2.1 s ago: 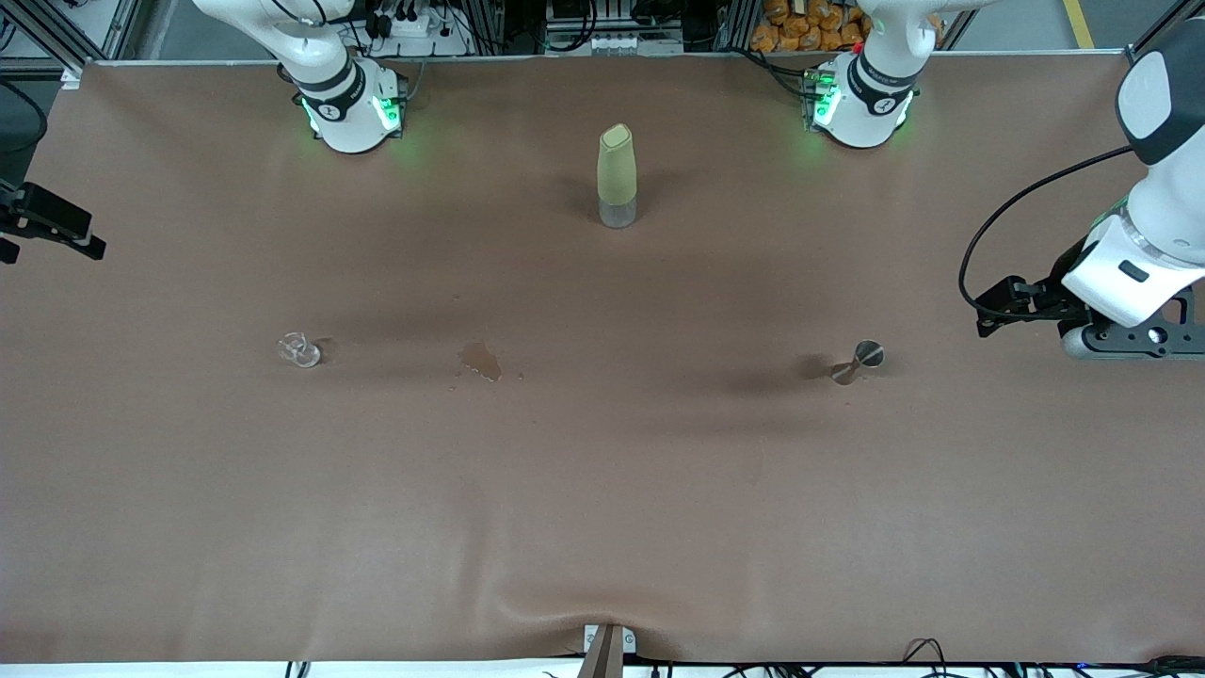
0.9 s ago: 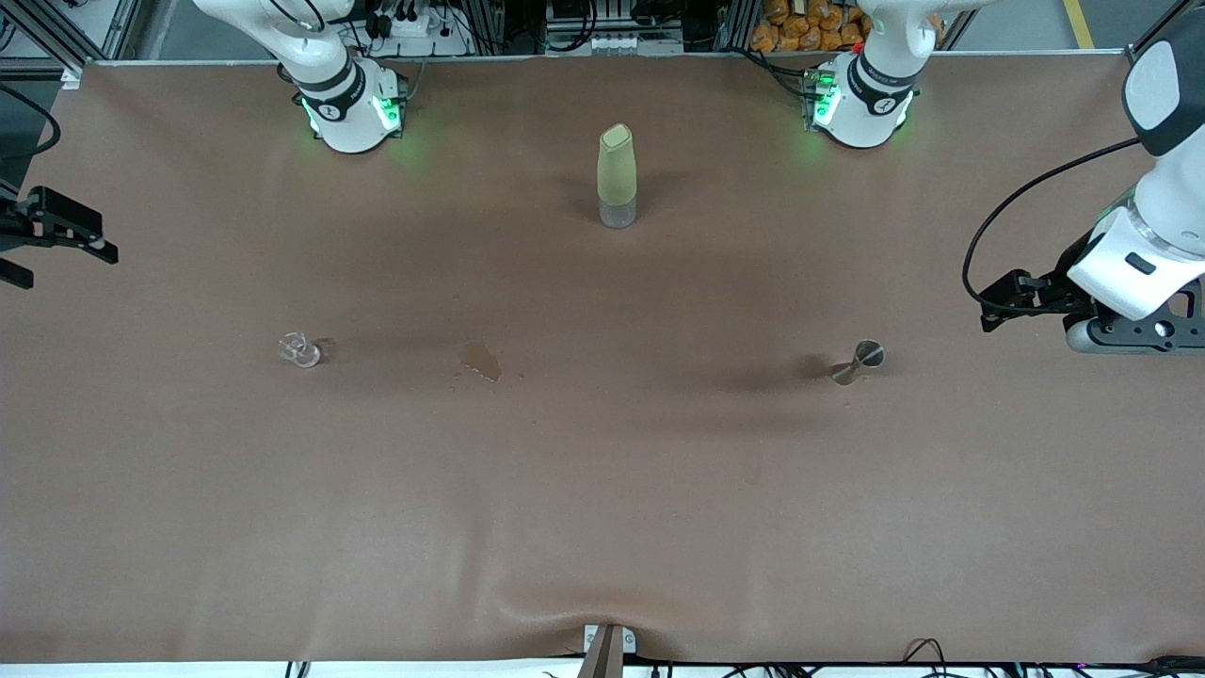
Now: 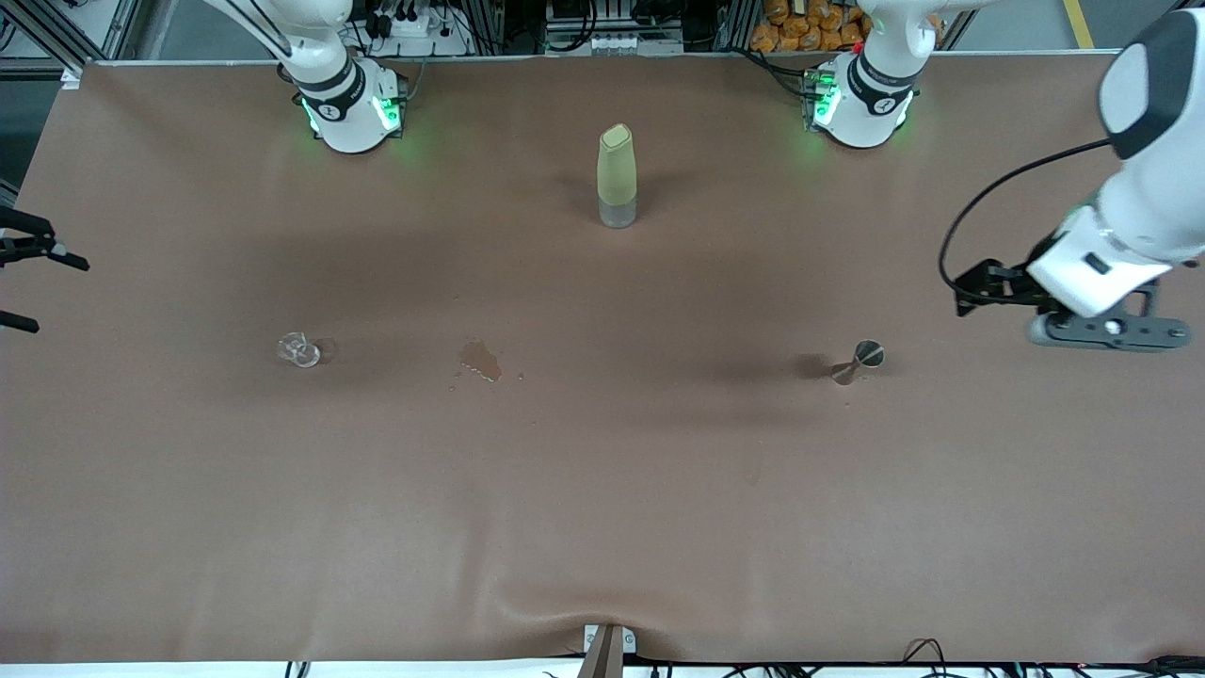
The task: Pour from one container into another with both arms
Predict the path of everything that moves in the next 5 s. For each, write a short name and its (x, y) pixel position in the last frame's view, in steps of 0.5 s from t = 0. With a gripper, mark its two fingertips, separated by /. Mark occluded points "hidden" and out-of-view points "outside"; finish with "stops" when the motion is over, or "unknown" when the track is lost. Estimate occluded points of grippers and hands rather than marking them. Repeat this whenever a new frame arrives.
robot's left gripper: (958, 311)/(1032, 316) (920, 312)/(992, 323) (955, 301)/(1031, 311) (952, 313)/(1024, 328) (929, 327)/(971, 364) (976, 328)/(995, 382) (955, 337)/(959, 392) (913, 346)/(912, 398) (894, 344)/(891, 395) (880, 345)/(876, 395) (860, 349)/(855, 389)
robot's right gripper: (40, 326)/(87, 269) (50, 326)/(80, 262) (143, 355)/(156, 296) (191, 357)/(201, 303) (218, 360)/(226, 309) (251, 365)/(259, 317) (277, 375)/(285, 327) (284, 379)/(292, 332) (288, 379)/(296, 332) stops

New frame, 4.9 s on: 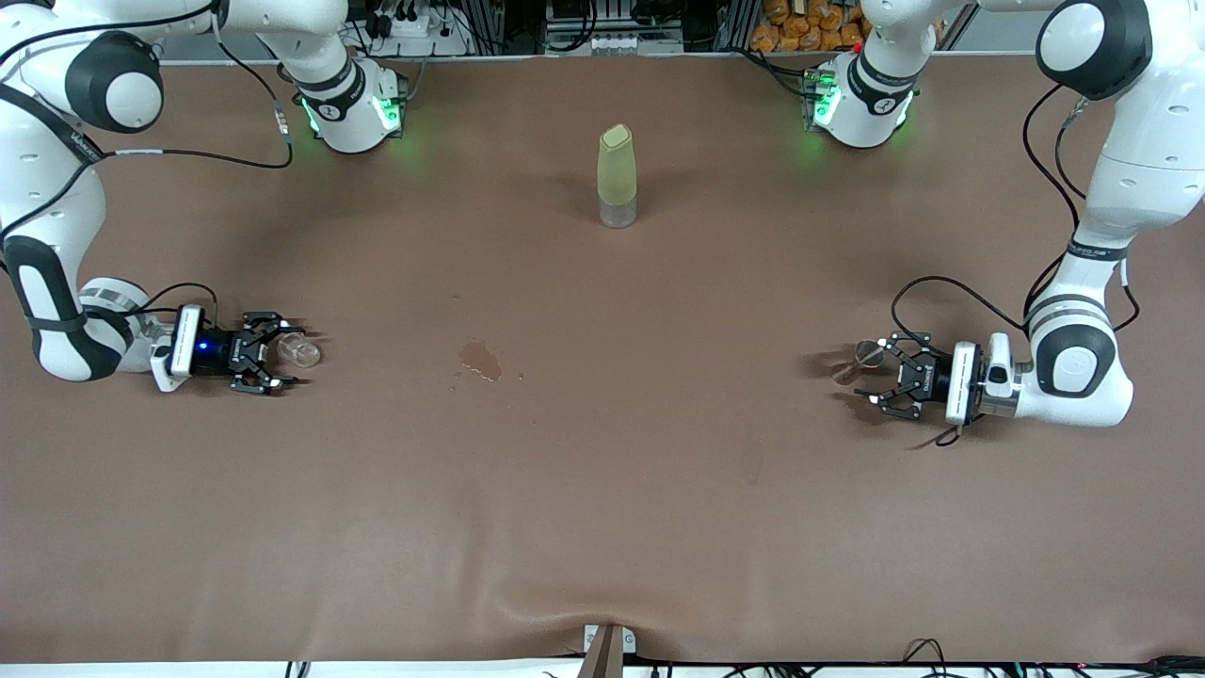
small clear glass beaker: (299, 348) (299, 348) (299, 350) (299, 351) (299, 352) (289, 355) (269, 363) (253, 360) (227, 359) (229, 365) (253, 377)
metal jigger: (859, 362) (857, 363) (857, 363) (857, 362) (857, 362) (853, 374) (845, 390) (806, 418) (771, 435) (766, 436) (750, 432)
robot's left gripper: (861, 347)/(856, 391) (853, 358)/(851, 378) (853, 357)/(850, 379) (852, 356)/(849, 381) (848, 354)/(845, 379) (846, 361)/(844, 373) (842, 378)/(842, 389) (782, 411)/(783, 424) (762, 431)/(763, 444) (755, 432)/(756, 445) (743, 429)/(744, 442)
robot's right gripper: (296, 378)/(302, 333) (297, 376)/(304, 335) (300, 376)/(306, 335) (304, 371)/(309, 340) (305, 368)/(309, 343) (297, 369)/(301, 343) (277, 375)/(279, 348) (265, 374)/(267, 346) (231, 373)/(234, 342) (240, 381)/(244, 349) (262, 391)/(266, 358)

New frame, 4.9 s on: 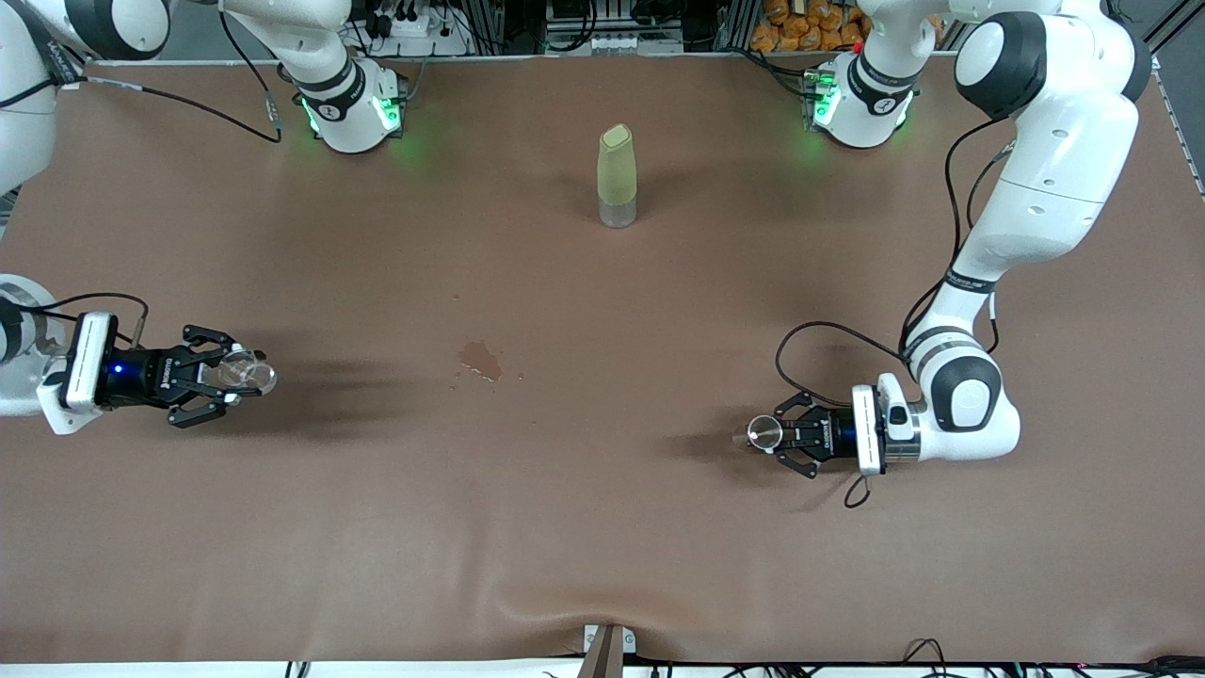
small clear glass beaker: (248, 375) (285, 393) (321, 381) (362, 353) (401, 327) (442, 299) (443, 285) (450, 288) (461, 287) (473, 286) (479, 295)
metal jigger: (759, 435) (688, 410) (604, 382) (546, 359) (513, 344) (495, 334) stops
robot's left gripper: (746, 430)/(746, 443) (680, 408)/(679, 421) (600, 382)/(598, 394) (541, 361)/(540, 373) (512, 345)/(511, 357) (496, 335)/(495, 347) stops
robot's right gripper: (260, 390)/(264, 357) (297, 409)/(302, 376) (337, 399)/(339, 366) (379, 366)/(378, 334) (421, 338)/(419, 306) (462, 311)/(459, 279) (458, 296)/(455, 264) (473, 304)/(471, 271) (480, 305)/(478, 274) (489, 296)/(487, 266) (499, 305)/(498, 276)

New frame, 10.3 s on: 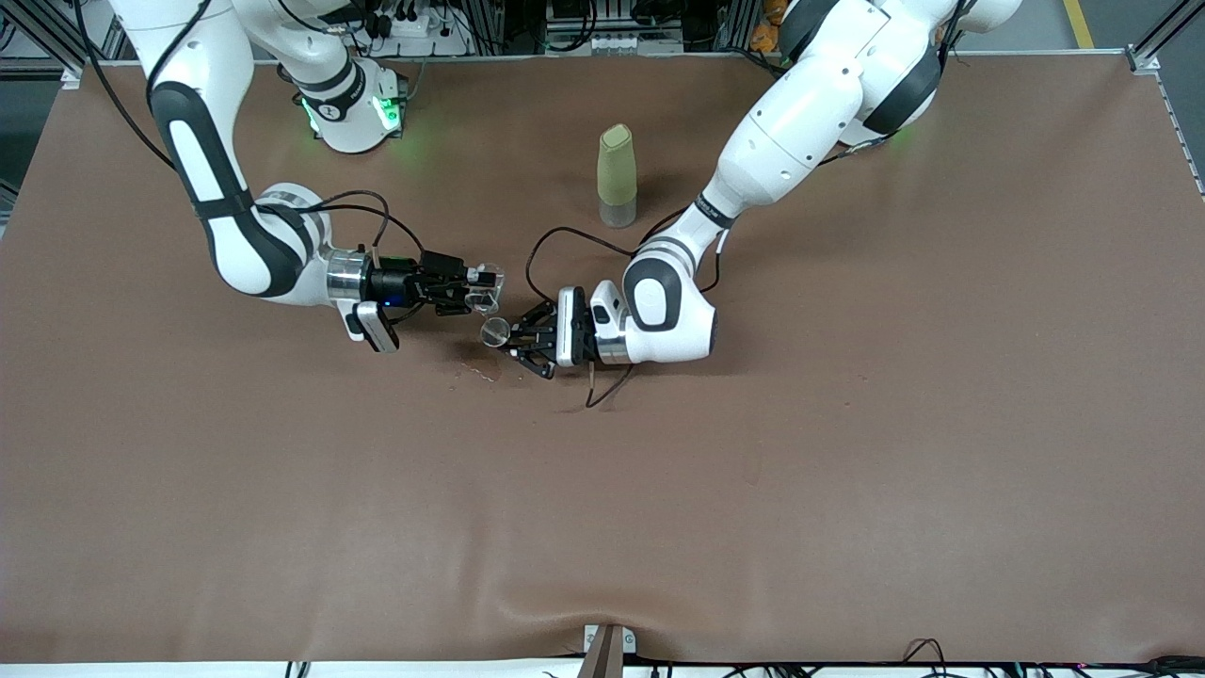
small clear glass beaker: (484, 290) (486, 290) (486, 290) (486, 290) (486, 291) (486, 292) (486, 293) (465, 296) (406, 296) (315, 298) (258, 310)
metal jigger: (495, 335) (495, 335) (495, 335) (495, 335) (495, 335) (495, 335) (495, 335) (495, 335) (497, 339) (522, 371) (574, 406)
robot's left gripper: (498, 335)/(497, 347) (498, 335)/(497, 347) (498, 335)/(497, 347) (498, 335)/(497, 347) (498, 335)/(497, 347) (498, 335)/(497, 347) (498, 335)/(497, 347) (498, 335)/(497, 347) (498, 337)/(497, 348) (518, 371)/(519, 383) (566, 405)/(566, 417)
robot's right gripper: (502, 297)/(499, 280) (504, 297)/(500, 282) (504, 297)/(501, 283) (504, 295)/(501, 284) (505, 296)/(501, 286) (505, 296)/(501, 288) (505, 296)/(501, 289) (497, 303)/(492, 294) (415, 304)/(407, 286) (349, 311)/(344, 284) (266, 325)/(265, 293)

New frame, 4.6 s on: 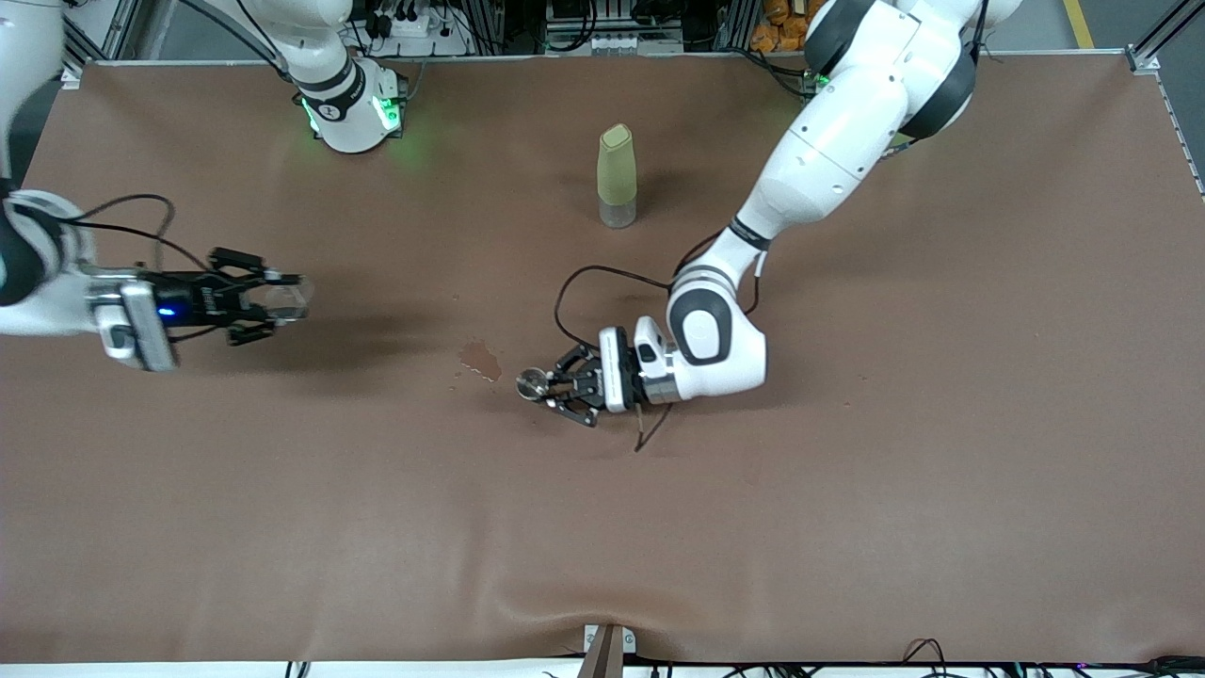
small clear glass beaker: (286, 299) (250, 314) (248, 327) (245, 340) (252, 346) (262, 349) (271, 353) stops
metal jigger: (533, 386) (594, 411) (683, 419) (771, 426) (824, 411) (866, 388) (907, 366) stops
robot's left gripper: (530, 385)/(531, 397) (590, 414)/(590, 427) (691, 434)/(691, 447) (773, 429)/(773, 443) (819, 400)/(819, 414) (855, 368)/(855, 381) (899, 363)/(901, 375) (891, 361)/(893, 372) stops
robot's right gripper: (311, 311)/(306, 281) (267, 333)/(268, 302) (246, 359)/(250, 332) (252, 358)/(256, 332) (269, 361)/(273, 336) (275, 363)/(279, 338) (274, 368)/(278, 340) (273, 371)/(278, 340) (244, 393)/(252, 346) (230, 396)/(233, 346) (186, 406)/(186, 351)

